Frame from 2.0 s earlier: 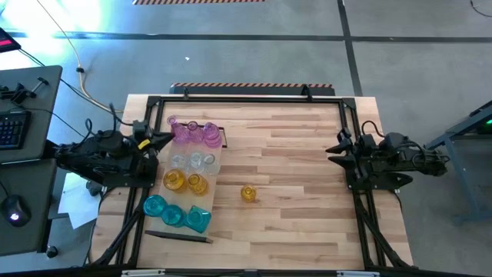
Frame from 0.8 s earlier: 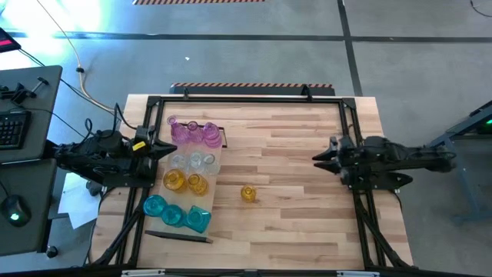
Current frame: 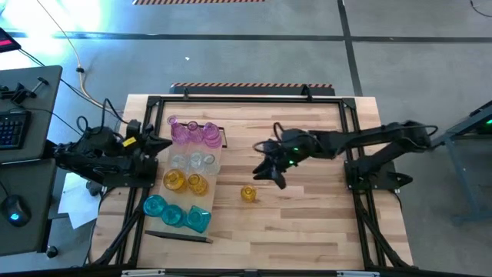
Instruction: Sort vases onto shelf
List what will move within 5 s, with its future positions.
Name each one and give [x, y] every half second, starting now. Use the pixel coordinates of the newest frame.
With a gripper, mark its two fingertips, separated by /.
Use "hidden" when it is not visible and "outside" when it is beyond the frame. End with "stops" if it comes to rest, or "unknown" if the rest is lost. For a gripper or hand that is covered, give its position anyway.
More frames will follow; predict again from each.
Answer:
robot's left gripper: [173, 143]/[173, 144] [169, 145]/[169, 145] [163, 140]/[163, 141] [154, 132]/[153, 134] [154, 132]/[153, 135] [154, 132]/[152, 135] [154, 132]/[152, 135] [154, 132]/[152, 135] [157, 138]/[156, 141] [164, 136]/[164, 137] [169, 142]/[169, 143]
robot's right gripper: [254, 178]/[254, 174] [236, 177]/[236, 173] [245, 184]/[247, 180] [239, 183]/[241, 179] [230, 175]/[230, 175] [223, 170]/[223, 170] [218, 169]/[218, 169] [216, 169]/[216, 169] [216, 170]/[216, 170] [217, 175]/[217, 175] [217, 176]/[217, 176]

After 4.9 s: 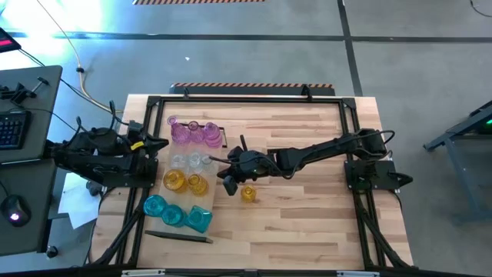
robot's right gripper: [217, 175]/[217, 175] [218, 178]/[218, 178] [223, 196]/[223, 196] [219, 208]/[219, 208] [222, 214]/[222, 214] [224, 210]/[224, 210] [222, 206]/[222, 206] [218, 213]/[218, 213] [207, 222]/[207, 222] [211, 218]/[211, 218] [231, 213]/[231, 213]

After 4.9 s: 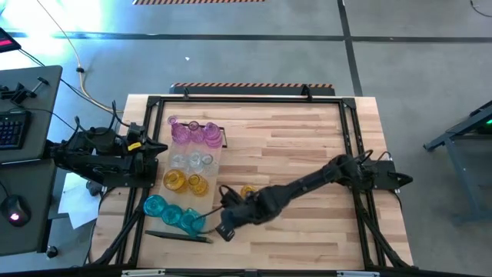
robot's right gripper: [227, 218]/[227, 218] [245, 203]/[247, 199] [249, 191]/[252, 185] [252, 188]/[255, 182] [271, 159]/[276, 153] [291, 153]/[297, 148] [259, 174]/[263, 171] [250, 186]/[254, 182] [247, 190]/[251, 187] [248, 192]/[250, 190] [247, 194]/[249, 192]

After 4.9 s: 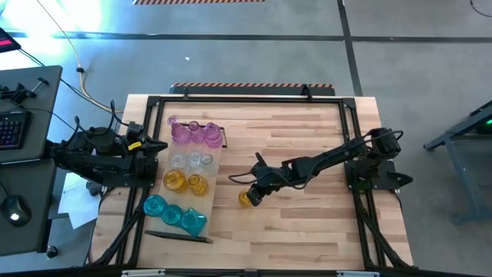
small amber vase: [246, 198] [245, 201] [247, 199] [250, 196] [246, 198] [241, 204] [238, 207] [237, 201] [231, 193] [221, 193] [215, 190]
robot's right gripper: [247, 194]/[249, 192] [245, 197]/[245, 196] [249, 192]/[252, 190] [250, 190]/[253, 187] [247, 197]/[249, 194] [246, 195]/[249, 192] [247, 199]/[247, 198] [246, 197]/[246, 197] [241, 185]/[241, 185] [234, 185]/[234, 185] [225, 187]/[225, 187]

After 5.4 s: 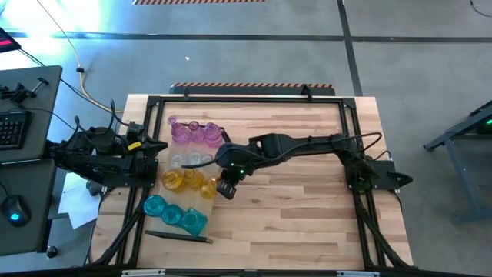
small amber vase: [211, 188] [205, 194] [204, 192] [209, 191] [208, 192] [208, 193] [208, 193] [206, 193] [203, 193] stops
robot's right gripper: [221, 180]/[221, 180] [216, 185]/[216, 185] [213, 185]/[213, 184] [208, 185]/[209, 184] [208, 186]/[208, 185] [207, 177]/[208, 176] [228, 179]/[228, 179] [220, 195]/[220, 195] [214, 195]/[214, 195] [212, 190]/[212, 190] [206, 175]/[206, 175]

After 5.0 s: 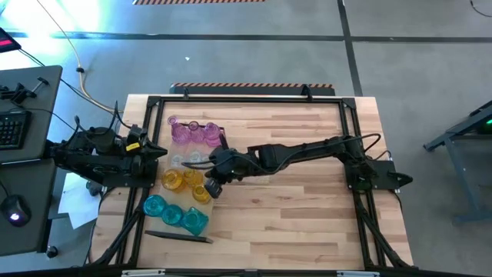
robot's left gripper: [168, 152]/[167, 153] [161, 163]/[161, 164] [164, 173]/[164, 174] [163, 175]/[162, 176] [170, 177]/[169, 179] [169, 180]/[168, 181] [166, 182]/[165, 183] [165, 175]/[164, 176] [181, 175]/[181, 176] [187, 173]/[187, 174] [191, 174]/[190, 175]
robot's right gripper: [206, 175]/[206, 175] [211, 173]/[211, 173] [225, 178]/[225, 178] [218, 207]/[218, 207] [216, 208]/[216, 208] stops

